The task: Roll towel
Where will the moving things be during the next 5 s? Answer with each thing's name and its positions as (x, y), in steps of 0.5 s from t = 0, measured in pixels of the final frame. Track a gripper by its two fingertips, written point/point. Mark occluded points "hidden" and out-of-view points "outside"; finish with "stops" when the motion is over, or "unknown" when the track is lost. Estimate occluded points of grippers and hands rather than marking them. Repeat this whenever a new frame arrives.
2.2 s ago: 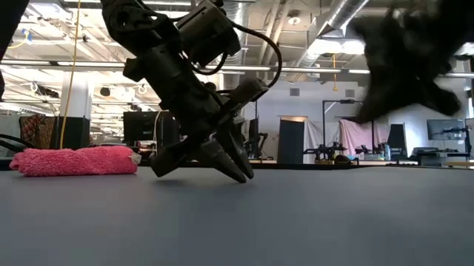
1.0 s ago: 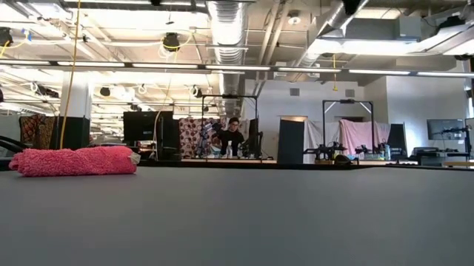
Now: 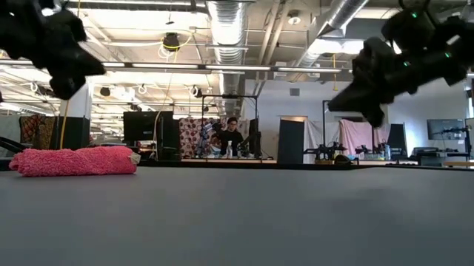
robot's left gripper: (103, 71)/(102, 67) (104, 95)/(104, 92) (95, 45)/(92, 40) (96, 35)/(91, 31) (99, 50)/(95, 47) (107, 78)/(106, 75) (111, 77)/(109, 74) (119, 65)/(116, 63) (113, 83)/(110, 81) (115, 84)/(111, 83) (114, 76)/(111, 74)
robot's right gripper: (326, 98)/(327, 102) (358, 120)/(357, 125) (367, 111)/(363, 113) (360, 88)/(356, 91) (368, 91)/(364, 94) (369, 108)/(367, 111) (374, 121)/(371, 123) (374, 121)/(371, 123) (374, 121)/(371, 123) (389, 88)/(382, 90) (372, 65)/(367, 69)

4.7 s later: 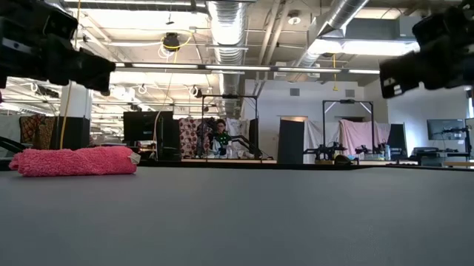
robot's left gripper: (114, 69)/(110, 68) (120, 81)/(117, 80) stops
robot's right gripper: (386, 76)/(380, 79) (371, 76)/(366, 79) (374, 90)/(369, 93) stops

